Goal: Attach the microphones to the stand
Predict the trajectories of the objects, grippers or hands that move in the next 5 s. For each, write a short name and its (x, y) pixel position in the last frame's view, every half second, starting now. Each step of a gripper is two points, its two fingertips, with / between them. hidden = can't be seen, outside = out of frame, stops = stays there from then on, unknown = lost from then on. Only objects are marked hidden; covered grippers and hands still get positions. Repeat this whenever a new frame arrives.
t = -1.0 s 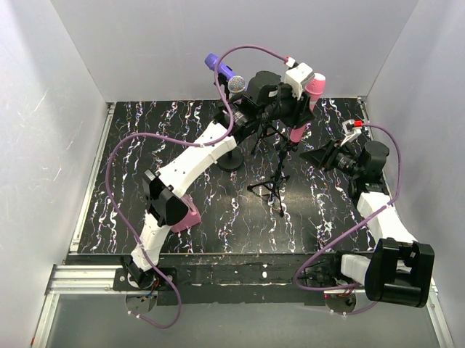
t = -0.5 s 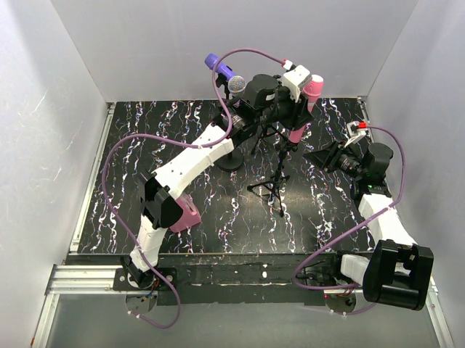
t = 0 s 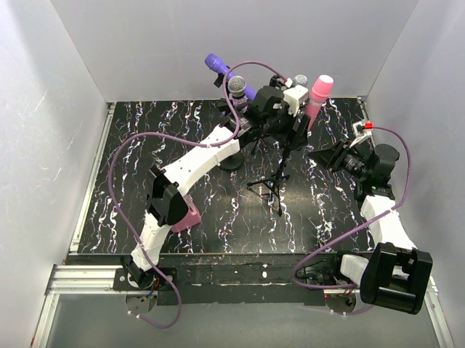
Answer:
pink microphone: (314, 108) (305, 109) (305, 109) (305, 109) (305, 109) (305, 109) (305, 109) (306, 109) (259, 104) (218, 87) (199, 76)
black tripod microphone stand: (275, 177) (275, 177) (275, 177) (275, 177) (275, 177) (275, 177) (275, 177) (273, 176) (236, 179) (212, 167) (199, 155)
left gripper: (303, 146)/(308, 125) (289, 153)/(297, 133) (262, 178)/(274, 166) (233, 213)/(251, 197) (246, 216)/(262, 201) (266, 206)/(280, 192) (277, 188)/(286, 176) (277, 176)/(284, 166) (241, 171)/(244, 162) (215, 158)/(216, 149) (200, 148)/(202, 140)
right gripper: (308, 154)/(317, 162) (309, 156)/(317, 163) (309, 162)/(318, 170) (314, 164)/(323, 172) stops

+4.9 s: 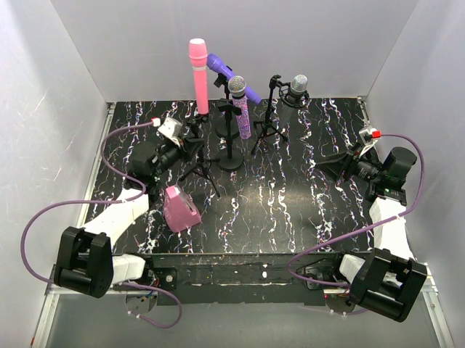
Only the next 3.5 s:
pink microphone: (200, 76) (196, 76) (192, 76) stops
black tripod microphone stand: (200, 155) (196, 152) (192, 149) (189, 146) stops
left gripper: (201, 148)/(203, 141) (197, 147)/(200, 139) (194, 146)/(197, 138) (191, 145)/(194, 137) (183, 157)/(189, 140) (164, 170)/(166, 149) (163, 189)/(165, 170) (162, 190)/(163, 170)
right gripper: (315, 165)/(325, 173) (316, 165)/(325, 173) (316, 165)/(325, 173) (316, 165)/(325, 173) (319, 164)/(329, 173) (329, 162)/(338, 174) (344, 164)/(349, 182) (348, 168)/(350, 187)

